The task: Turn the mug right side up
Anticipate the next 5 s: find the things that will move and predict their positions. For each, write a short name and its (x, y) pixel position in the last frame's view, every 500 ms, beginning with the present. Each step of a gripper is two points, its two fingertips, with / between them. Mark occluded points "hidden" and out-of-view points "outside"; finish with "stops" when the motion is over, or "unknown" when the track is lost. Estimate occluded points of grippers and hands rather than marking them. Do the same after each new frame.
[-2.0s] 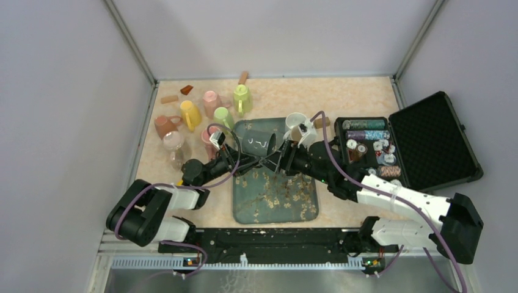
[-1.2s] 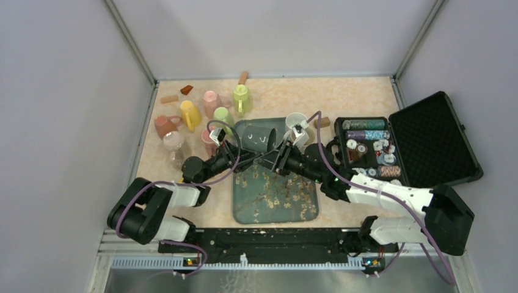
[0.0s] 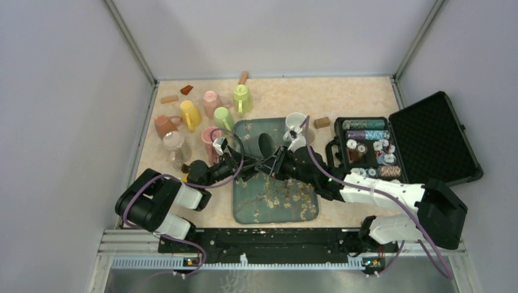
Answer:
dark green mug: (260, 146) (266, 164) (275, 175) (292, 175) (296, 176) (293, 176) (293, 176) (292, 175) (296, 174) (302, 174) (303, 173)
robot's left gripper: (263, 166)/(261, 159) (262, 180)/(262, 172) (260, 183)/(262, 178) (258, 183)/(265, 180) (263, 189)/(272, 186) (266, 188)/(275, 185) (268, 187)/(277, 184) (272, 183)/(281, 181) (286, 183)/(295, 180) (293, 181)/(301, 178) (272, 165)/(284, 164)
robot's right gripper: (257, 166)/(259, 167) (266, 174)/(269, 174) (270, 182)/(273, 181) (287, 190)/(289, 189) (287, 188)/(289, 188) (285, 189)/(287, 188) (288, 192)/(293, 191) (290, 189)/(301, 187) (298, 169)/(315, 168) (297, 165)/(316, 163) (286, 159)/(307, 156)

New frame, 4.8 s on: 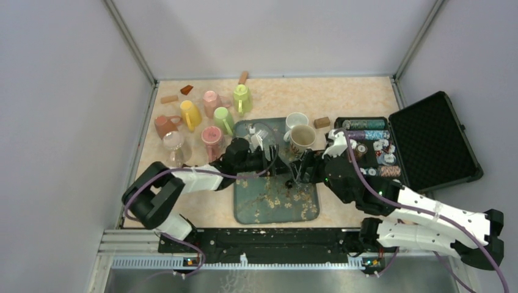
pink patterned mug: (213, 142) (213, 142) (213, 142) (213, 142) (213, 143) (214, 143) (214, 143) (222, 128) (246, 101) (257, 85) (262, 87)
robot's left gripper: (282, 172)/(293, 171) (242, 156)/(260, 155) (205, 152)/(227, 147) (204, 154)/(221, 150) (216, 157)/(223, 155) (215, 155)/(221, 153) (216, 153)/(220, 152) (223, 138)/(226, 137) (248, 116)/(250, 116) (259, 100)/(259, 100) (263, 105)/(262, 105)
robot's right gripper: (291, 162)/(312, 159) (277, 154)/(298, 150) (267, 154)/(287, 147) (266, 155)/(284, 148) (265, 155)/(284, 148) (266, 157)/(284, 150) (265, 157)/(284, 150) (264, 153)/(282, 147) (259, 134)/(274, 130) (258, 120)/(267, 116) (254, 117)/(258, 115)

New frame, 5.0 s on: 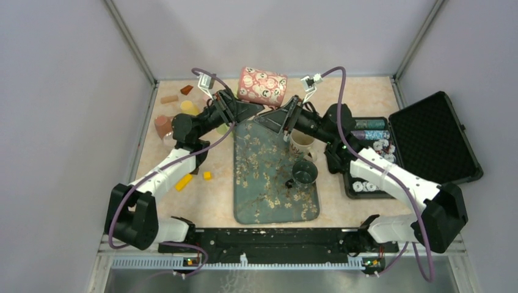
pink patterned mug: (262, 87) (261, 88) (261, 94) (263, 105) (258, 110) (250, 114) (244, 119) (248, 125) (246, 125) stops
robot's left gripper: (263, 105)/(262, 105) (264, 106)/(263, 107) (265, 111)/(266, 114) (247, 123)/(259, 124) (226, 130)/(244, 132) (212, 119)/(233, 121) (208, 121)/(229, 123) (205, 121)/(227, 124) (206, 122)/(228, 124) (206, 123)/(228, 125) (202, 126)/(224, 126)
robot's right gripper: (254, 117)/(258, 115) (255, 117)/(256, 117) (257, 122)/(258, 121) (262, 131)/(264, 130) (260, 131)/(263, 131) (257, 138)/(260, 137) (255, 139)/(258, 138) (259, 143)/(262, 141) (257, 145)/(260, 143) (251, 139)/(256, 137) (246, 139)/(259, 133)

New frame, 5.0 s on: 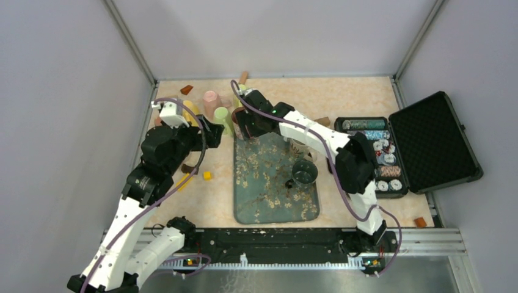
pale pink iridescent mug: hidden hidden (176, 148) (176, 148) (177, 147) (178, 146) (181, 141) (185, 130) (209, 106) (243, 80) (265, 74)
robot's left gripper: (199, 127)/(222, 125) (179, 149)/(201, 139) (163, 163)/(181, 148) (185, 155)/(203, 144) (185, 153)/(199, 145) (190, 151)/(194, 147) (190, 150)/(194, 147) (192, 139)/(195, 137) (205, 117)/(209, 115) (240, 93)/(242, 92) (260, 88)/(261, 87)
robot's right gripper: (244, 137)/(260, 130) (249, 130)/(270, 123) (259, 140)/(279, 133) (262, 142)/(282, 135) (262, 142)/(282, 135) (262, 143)/(282, 135) (262, 143)/(282, 135) (261, 141)/(280, 135) (254, 132)/(272, 126) (255, 116)/(268, 111) (261, 106)/(268, 103)

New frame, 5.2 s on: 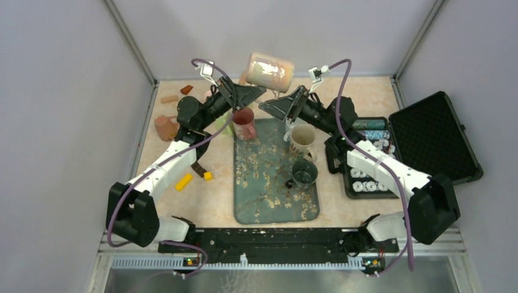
pale pink iridescent mug: (270, 73) (273, 74) (269, 81) (272, 92) (272, 108) (270, 123) hidden hidden hidden hidden hidden
robot's left gripper: (264, 88)/(265, 87) (268, 90)/(268, 89) (267, 93)/(268, 93) (254, 107)/(264, 106) (225, 116)/(243, 115) (219, 118)/(239, 118) (220, 116)/(240, 117) (220, 116)/(241, 118) (223, 117)/(243, 119) stops
robot's right gripper: (260, 104)/(265, 102) (261, 102)/(263, 101) (262, 105)/(263, 104) (266, 117)/(268, 117) (272, 131)/(275, 130) (274, 150)/(277, 149) (270, 156)/(273, 155) stops

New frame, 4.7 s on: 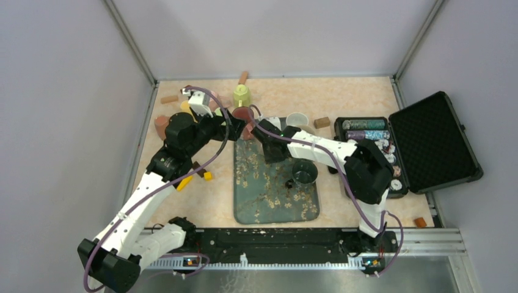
robot's left gripper: (226, 118)/(246, 120) (226, 118)/(246, 121) (226, 118)/(246, 121) (225, 118)/(245, 121) (224, 119)/(244, 121) (221, 121)/(242, 122) (214, 118)/(236, 115) (201, 122)/(221, 115) (213, 128)/(228, 123) (212, 128)/(223, 123) (213, 126)/(221, 123)
robot's right gripper: (271, 160)/(274, 159) (272, 157)/(275, 156) (269, 146)/(272, 145) (268, 145)/(273, 144) (265, 145)/(276, 143) (263, 143)/(276, 140) (258, 136)/(276, 132) (259, 132)/(281, 126) stops

